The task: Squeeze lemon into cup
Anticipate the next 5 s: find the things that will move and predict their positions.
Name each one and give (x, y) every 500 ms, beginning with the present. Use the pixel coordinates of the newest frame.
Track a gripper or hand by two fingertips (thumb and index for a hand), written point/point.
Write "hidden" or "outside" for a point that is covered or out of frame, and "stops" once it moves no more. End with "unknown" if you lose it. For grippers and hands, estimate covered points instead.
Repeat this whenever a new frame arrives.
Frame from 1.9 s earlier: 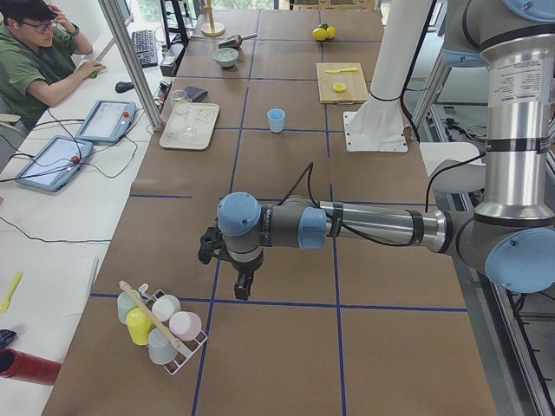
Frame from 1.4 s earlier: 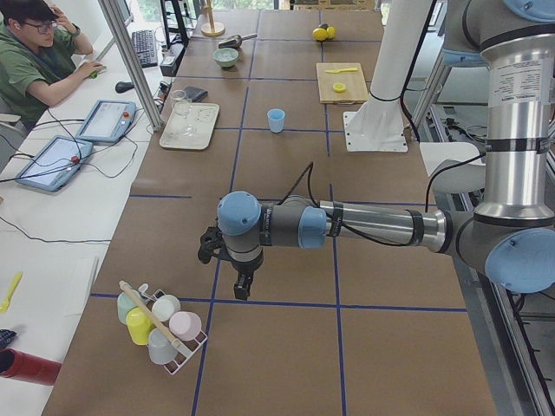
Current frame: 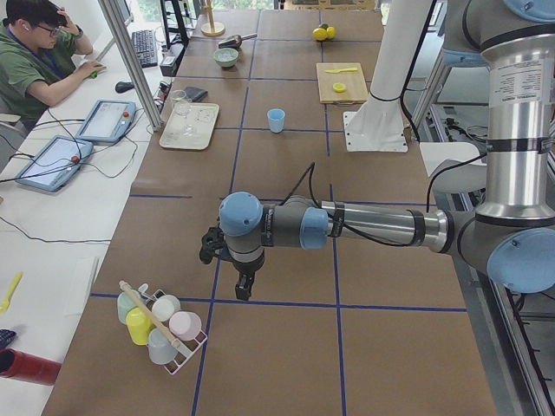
hand on the left: (60, 28)/(57, 12) (61, 29)/(57, 13) (61, 29)/(57, 13) (60, 27)/(58, 12) (58, 25)/(58, 11) (56, 23)/(58, 10) (55, 22)/(57, 12) (58, 29)/(59, 20) (62, 36)/(61, 28) (64, 42)/(63, 34) (66, 42)/(66, 34)
robot's right gripper: (283, 12)/(281, 5) (280, 17)/(276, 11) (283, 27)/(281, 21) (299, 49)/(297, 42) (317, 72)/(316, 64) (329, 84)/(328, 75) (332, 89)/(330, 79) (335, 91)/(333, 82) (337, 92)/(335, 83) stops

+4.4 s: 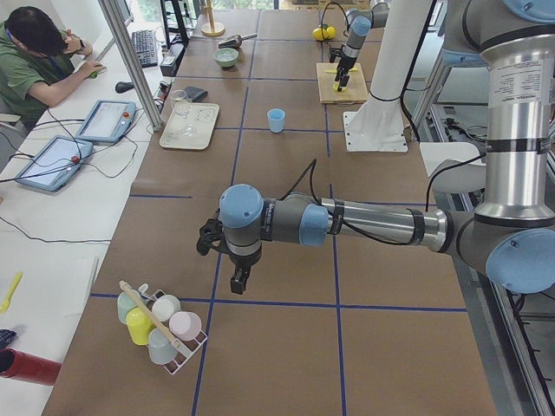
yellow lemon slice: (339, 87) (339, 87) (338, 87) (338, 87) (336, 87) (333, 84) (321, 84) (308, 85) (289, 92) (273, 108) (273, 108)
robot's right gripper: (339, 93)/(336, 84) (339, 94)/(337, 85) (338, 93)/(337, 86) (337, 93)/(335, 86) (332, 90)/(332, 85) (329, 85)/(328, 83) (326, 83)/(326, 81) (314, 82)/(315, 80) (289, 93)/(289, 90) (267, 111)/(267, 109) (270, 111)/(271, 109)

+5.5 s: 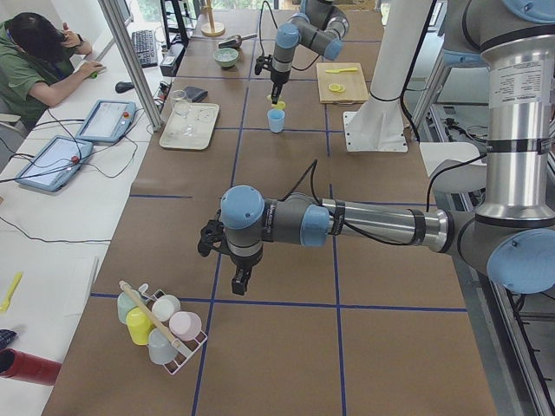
yellow lemon slice: (277, 103) (277, 109) (276, 115) hidden hidden hidden hidden hidden hidden hidden hidden
robot's left gripper: (243, 288)/(253, 259) (243, 289)/(253, 259) (244, 289)/(254, 259) (244, 289)/(254, 259) (243, 286)/(253, 256) (232, 274)/(244, 245) (218, 268)/(234, 241) (204, 263)/(223, 238) (181, 245)/(205, 225) (195, 236)/(216, 216) (223, 229)/(234, 207)
robot's right gripper: (274, 105)/(275, 103) (274, 106)/(274, 104) (274, 108)/(276, 101) (274, 109)/(277, 96) (264, 94)/(265, 81) (250, 66)/(248, 55) (254, 45)/(252, 35) (268, 25)/(268, 16) (276, 21)/(274, 12) stops

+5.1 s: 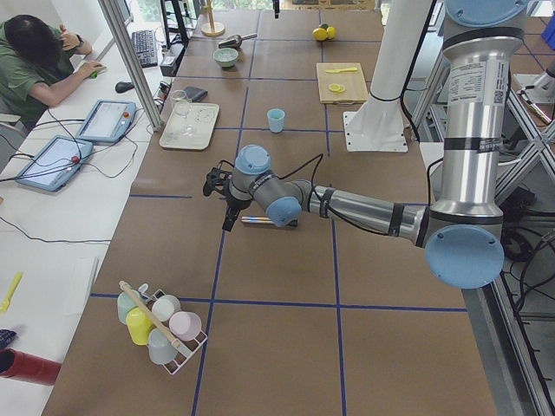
steel muddler with black tip: (270, 221) (270, 221) (270, 221) (270, 221) (270, 221) (268, 216) (267, 210) (258, 190) (238, 150) (233, 120) (242, 99)
robot's left gripper: (226, 228)/(235, 206) (245, 224)/(249, 204) (254, 225)/(256, 210) (254, 227)/(257, 214) (257, 226)/(259, 213) (256, 226)/(257, 218) (255, 218)/(257, 212) (241, 190)/(244, 185) (218, 140)/(223, 136) (221, 106)/(227, 102) (234, 86)/(240, 83)

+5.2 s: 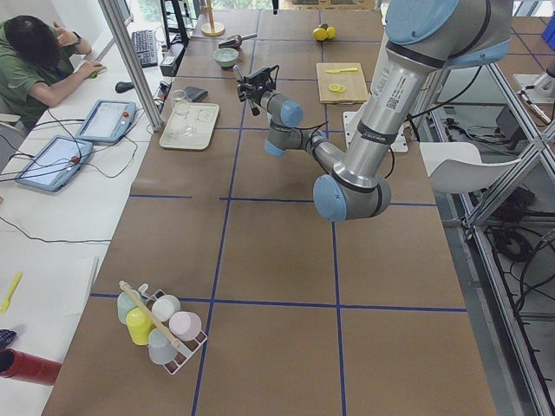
steel muddler with black tip: (246, 90) (252, 88) (258, 86) (263, 85) (266, 87) (270, 89) (270, 90) (270, 94) (270, 99) (269, 99) (263, 86)
hand on the left: (57, 36)/(55, 23) (58, 36)/(55, 24) (58, 36)/(55, 24) (61, 38)/(57, 27) (72, 46)/(67, 39) (82, 55)/(77, 50) (86, 59)/(81, 54) stops
robot's left gripper: (238, 82)/(244, 79) (245, 80)/(250, 77) (252, 81)/(257, 78) (255, 78)/(260, 74) (262, 80)/(267, 77) (263, 81)/(268, 78) (263, 82)/(268, 79) (262, 88)/(267, 85) (263, 97)/(268, 94) (264, 90)/(269, 87) (259, 73)/(264, 70)

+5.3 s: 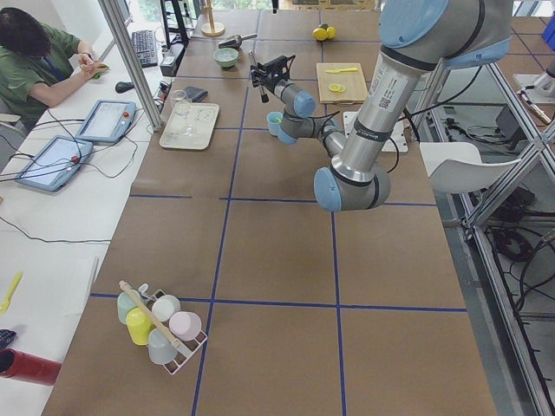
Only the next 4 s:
steel muddler with black tip: (258, 77) (239, 94) (228, 122) (231, 156) (236, 190) (246, 205) (257, 208) (262, 213) (267, 218)
hand on the left: (84, 60)/(79, 56) (83, 60)/(79, 56) (83, 60)/(78, 56) (87, 53)/(83, 55) (91, 44)/(88, 54) stops
hand on the right: (97, 62)/(108, 66) (97, 62)/(108, 66) (97, 62)/(108, 66) (95, 60)/(105, 62) (93, 58)/(102, 57) stops
robot's left gripper: (251, 68)/(256, 65) (231, 83)/(237, 81) (215, 112)/(221, 109) (217, 163)/(222, 158) (223, 199)/(226, 192) (231, 211)/(232, 205) (244, 212)/(245, 207) (252, 220)/(253, 214) (254, 224)/(255, 218)

